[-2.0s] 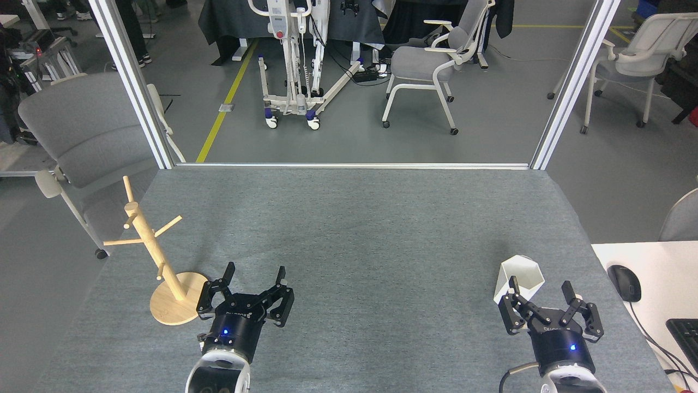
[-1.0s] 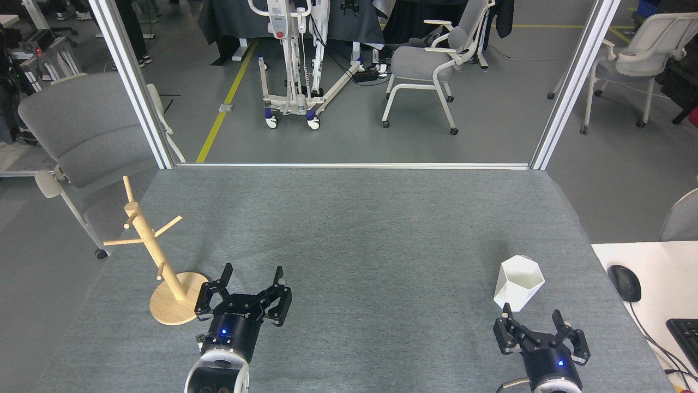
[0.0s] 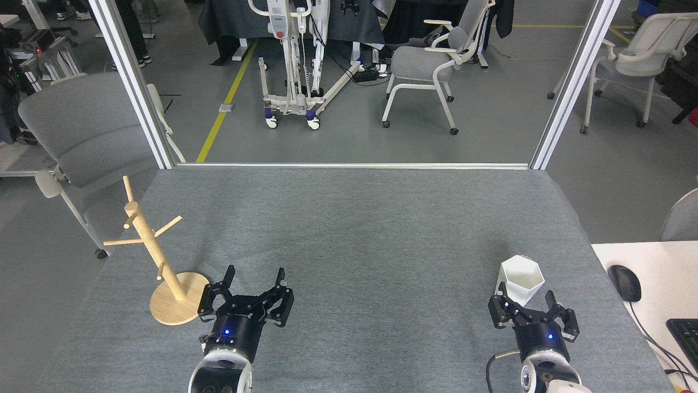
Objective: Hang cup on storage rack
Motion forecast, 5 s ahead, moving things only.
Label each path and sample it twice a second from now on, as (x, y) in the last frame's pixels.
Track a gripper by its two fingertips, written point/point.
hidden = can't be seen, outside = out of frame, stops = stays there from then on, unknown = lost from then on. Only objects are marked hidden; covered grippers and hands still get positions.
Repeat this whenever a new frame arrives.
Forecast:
white hexagonal cup: (518, 282) (518, 282) (518, 282) (518, 282) (522, 278) (525, 254) (502, 220) (445, 223) (409, 232) (403, 239) (391, 246)
robot's left gripper: (237, 266)/(283, 268) (235, 268)/(281, 269) (235, 269)/(281, 270) (236, 269)/(281, 270) (236, 270)/(281, 272) (237, 267)/(282, 270) (276, 278)/(321, 293) (361, 272)/(400, 303) (365, 263)/(402, 291) (361, 248)/(398, 273) (375, 253)/(409, 281)
robot's right gripper: (548, 294)/(505, 287) (545, 287)/(503, 279) (544, 283)/(502, 276) (542, 280)/(502, 273) (533, 270)/(516, 267) (533, 245)/(520, 243) (523, 206)/(508, 203) (446, 224)/(433, 221) (416, 226)/(402, 223) (413, 233)/(400, 230) (398, 242)/(385, 239)

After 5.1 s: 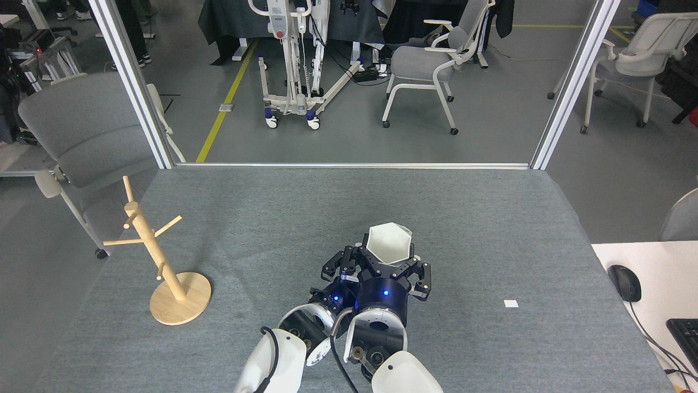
white hexagonal cup: (388, 248) (383, 253) (381, 256) (383, 258) (327, 290) (223, 321) (135, 313) (72, 270) (81, 258) (105, 257) (118, 259)
robot's left gripper: (375, 254)/(409, 283) (391, 262)/(391, 262) (388, 265)/(388, 265) (389, 267)/(389, 267) (337, 294)/(337, 294) (232, 323)/(232, 323) (124, 324)/(124, 324) (66, 272)/(66, 272) (79, 254)/(79, 254) (105, 256)/(105, 256) (112, 258)/(112, 258)
robot's right gripper: (396, 242)/(383, 240) (389, 248)/(377, 245) (402, 259)/(359, 249) (407, 248)/(360, 237) (446, 216)/(398, 205) (527, 235)/(481, 230) (528, 263)/(481, 261) (530, 260)/(483, 257) stops

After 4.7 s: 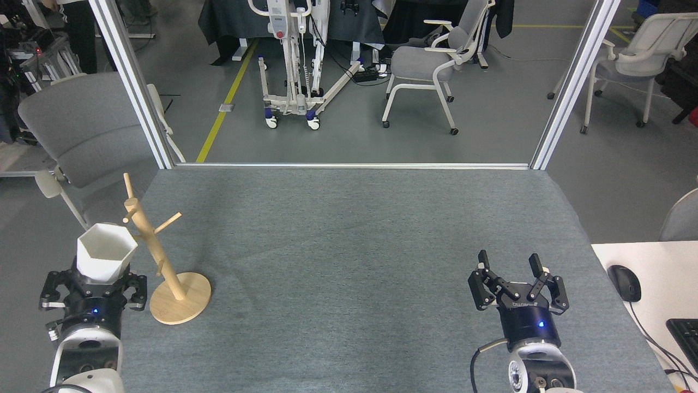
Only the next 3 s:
white hexagonal cup: (109, 257) (123, 261) (125, 267) (128, 270) stops
robot's left gripper: (108, 256)/(108, 256) (109, 260)/(132, 264) (99, 277)/(151, 284) (95, 309)/(148, 314) (194, 307)/(240, 311) (249, 258)/(293, 262) (252, 261)/(295, 264)

